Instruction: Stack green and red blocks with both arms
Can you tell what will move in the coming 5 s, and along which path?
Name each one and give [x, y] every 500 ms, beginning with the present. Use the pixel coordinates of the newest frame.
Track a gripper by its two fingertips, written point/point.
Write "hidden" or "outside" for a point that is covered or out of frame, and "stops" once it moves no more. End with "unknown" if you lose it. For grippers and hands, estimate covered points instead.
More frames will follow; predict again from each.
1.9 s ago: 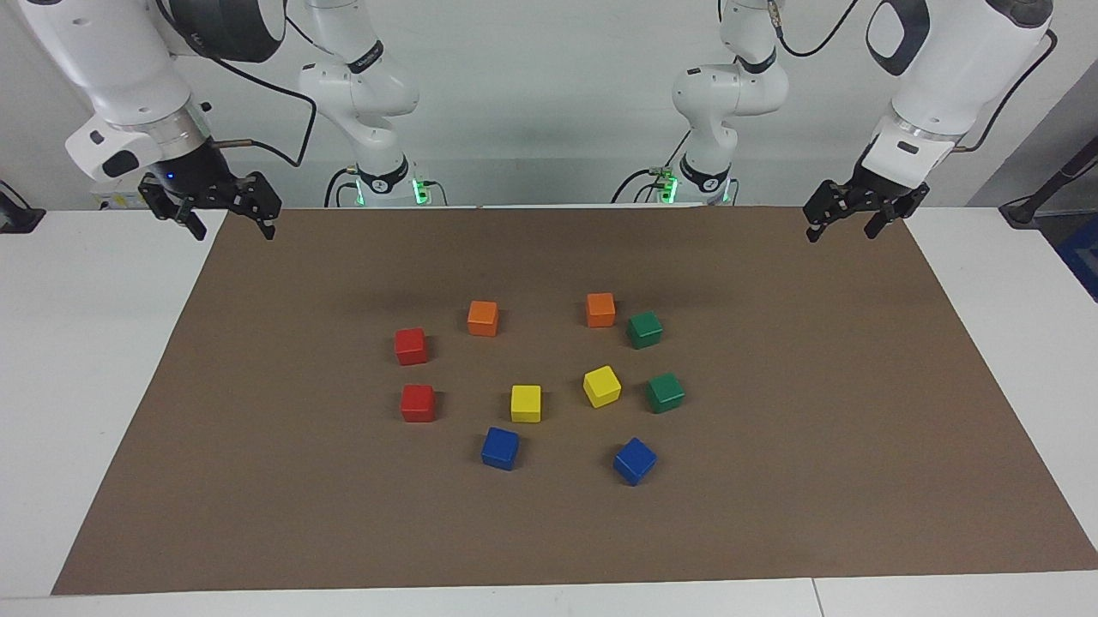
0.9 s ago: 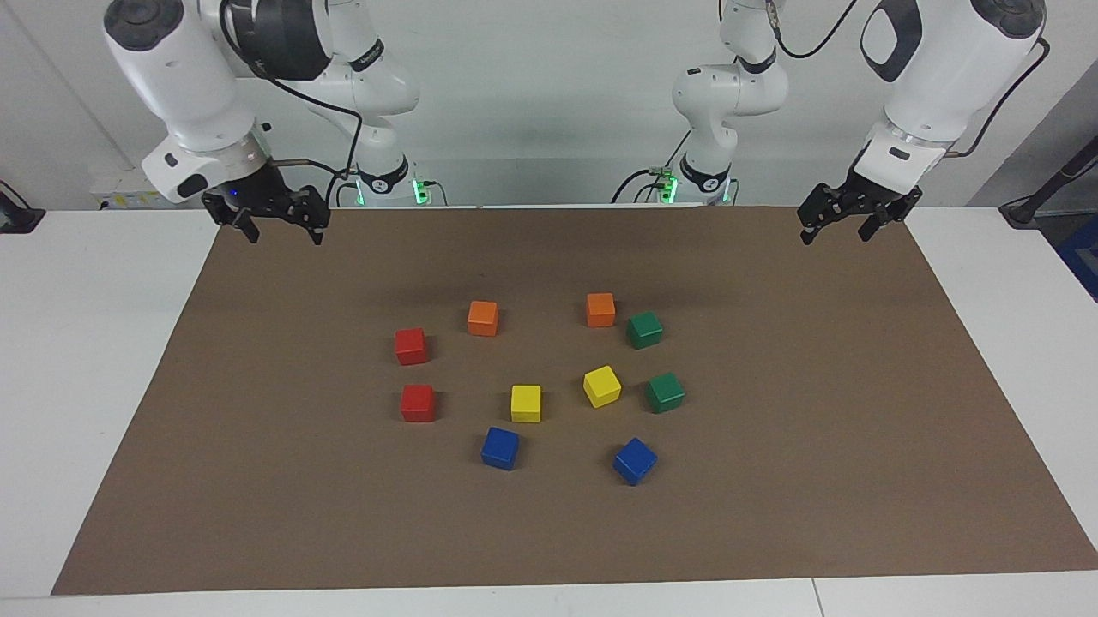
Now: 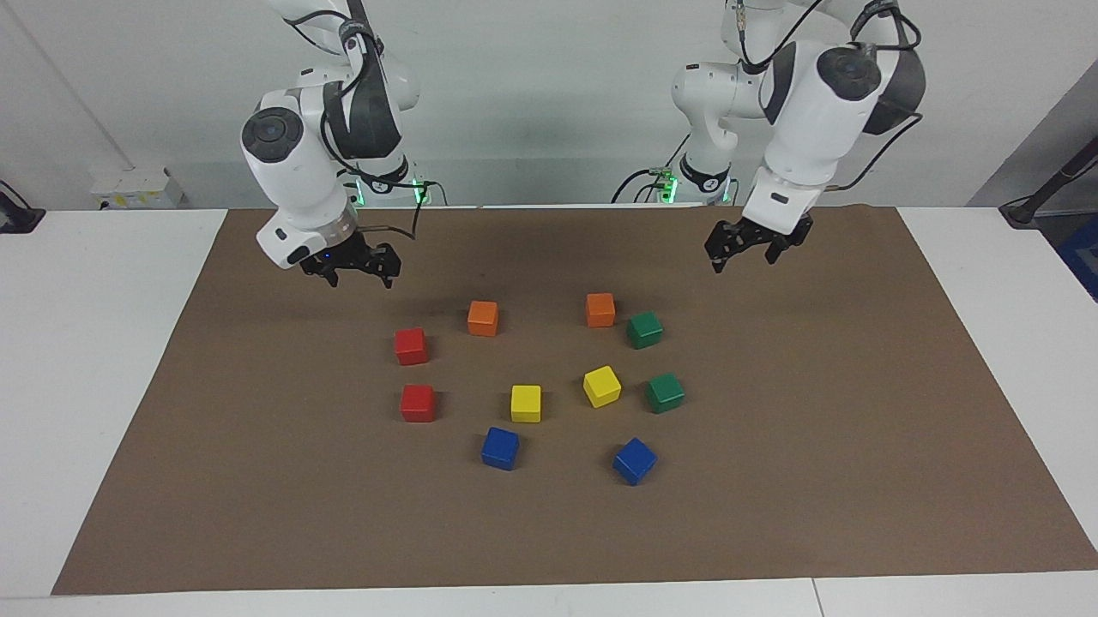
red cube: [410, 346] [410, 346] [410, 346] [410, 346] [410, 346] [410, 346] [410, 346] [398, 348] [336, 356] [293, 358] [287, 370]
green cube: [645, 329] [645, 329] [645, 329] [645, 329] [645, 329] [649, 329] [750, 340] [801, 355] [806, 371] stops
robot's left gripper: [692, 284]/[739, 274] [631, 317]/[673, 305] [632, 328]/[671, 314] [628, 338]/[665, 323] [626, 340]/[663, 325] [638, 337]/[660, 328] [742, 346]/[767, 339] [791, 358]/[816, 353] [793, 376]/[818, 372] stops
robot's right gripper: [349, 288]/[398, 290] [378, 310]/[427, 312] [379, 330]/[427, 329] [379, 330]/[427, 328] [382, 330]/[429, 326] [383, 336]/[429, 332] [384, 344]/[429, 339] [391, 345]/[418, 343] [310, 355]/[339, 352] [272, 355]/[301, 351] [275, 367]/[303, 362]

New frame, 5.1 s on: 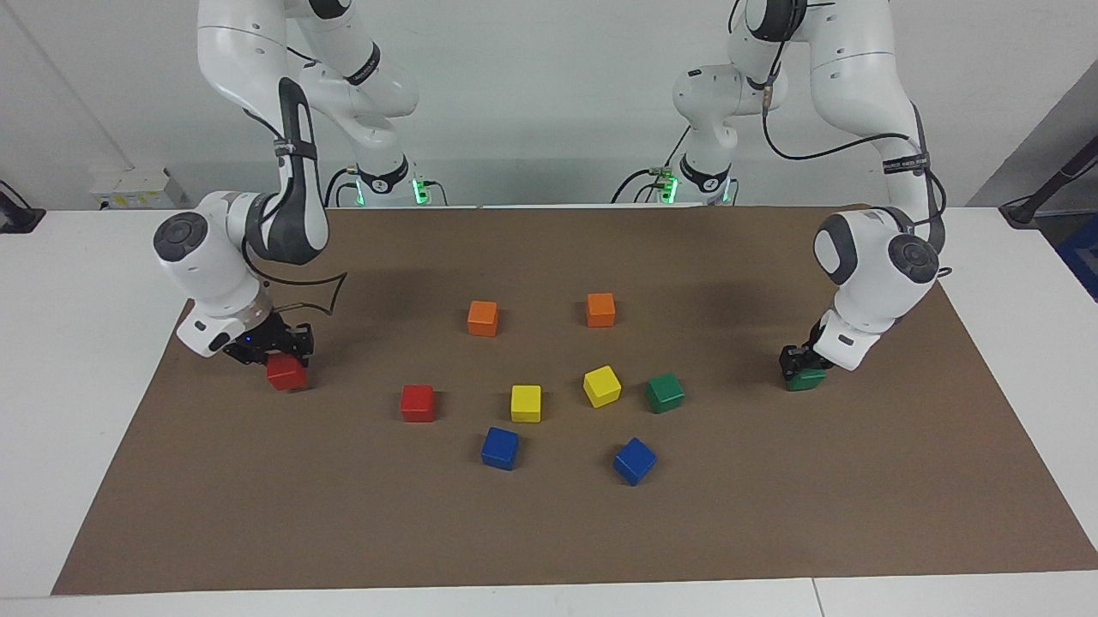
robot's left gripper: [790, 376]/[815, 373] [786, 377]/[818, 373] [792, 377]/[837, 369] [705, 383]/[750, 370] [659, 390]/[704, 380] [650, 391]/[693, 380] [650, 398]/[691, 382] [651, 399]/[691, 383] [644, 400]/[685, 384] [645, 403]/[686, 388] [651, 402]/[677, 391]
robot's right gripper: [275, 368]/[303, 363] [277, 371]/[305, 367] [279, 373]/[308, 369] [268, 372]/[315, 365] [285, 362]/[338, 355] [348, 376]/[402, 373] [364, 386]/[416, 390] [384, 395]/[435, 399] [389, 405]/[439, 409] stops

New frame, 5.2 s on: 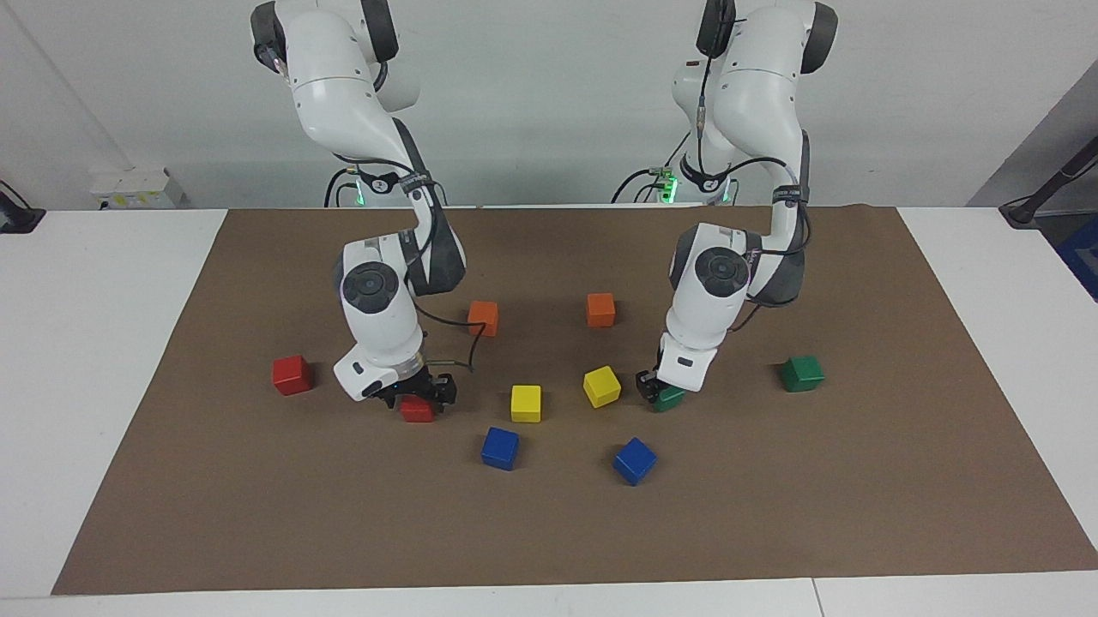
red cube: [417, 403] [408, 403] [338, 379] [271, 356] [263, 354] [275, 356] stops
green cube: [666, 392] [715, 382] [790, 370] [828, 366] [830, 366] [826, 365] [823, 363] stops
robot's left gripper: [654, 399]/[677, 389] [711, 385]/[735, 375] [793, 369]/[821, 365] [815, 366]/[843, 367] [811, 365]/[838, 365] [808, 365]/[835, 364] [805, 363]/[832, 361] [803, 364]/[829, 362] [793, 364]/[838, 361] [803, 351]/[850, 348] [824, 292]/[876, 289]
robot's right gripper: [393, 405]/[438, 409] [399, 407]/[427, 409] [313, 388]/[344, 385] [255, 359]/[287, 353] [253, 366]/[284, 360] [265, 364]/[294, 356] stops

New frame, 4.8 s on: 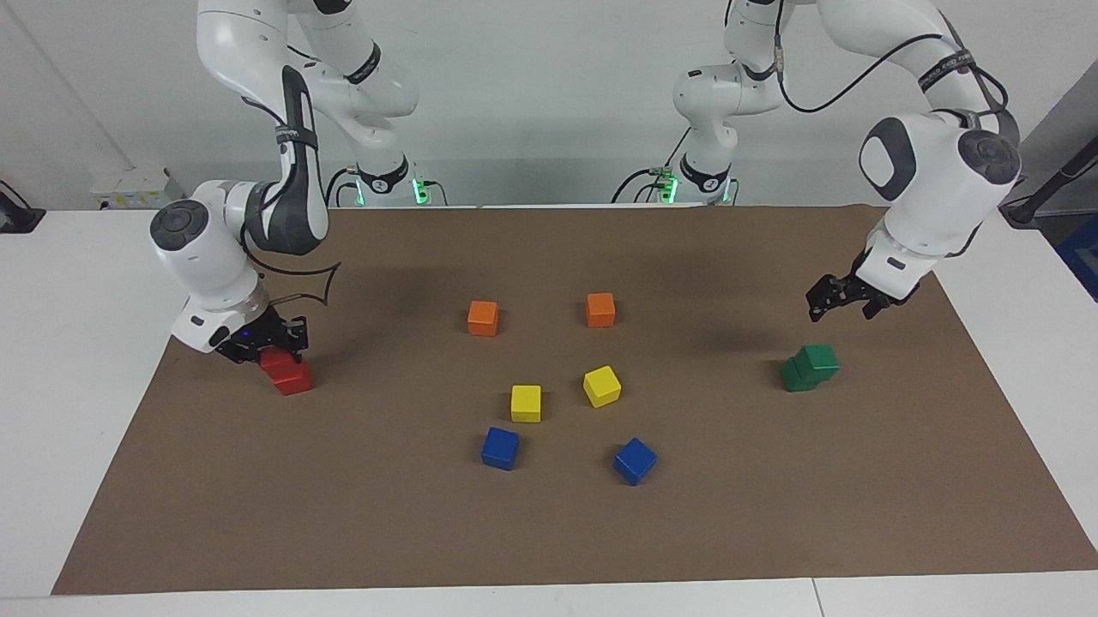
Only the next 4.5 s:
robot's left gripper: [816, 320]/[866, 317] [826, 266]/[878, 263] [819, 267]/[871, 264] [817, 263]/[872, 261] [816, 264]/[871, 263] [820, 255]/[876, 254] stops
robot's right gripper: [267, 366]/[296, 360] [267, 366]/[296, 360] [261, 366]/[301, 358] [253, 366]/[304, 356] [249, 355]/[306, 347] [244, 285]/[306, 278] [252, 268]/[314, 259] [234, 265]/[296, 258] [230, 246]/[291, 239] [222, 232]/[283, 227]

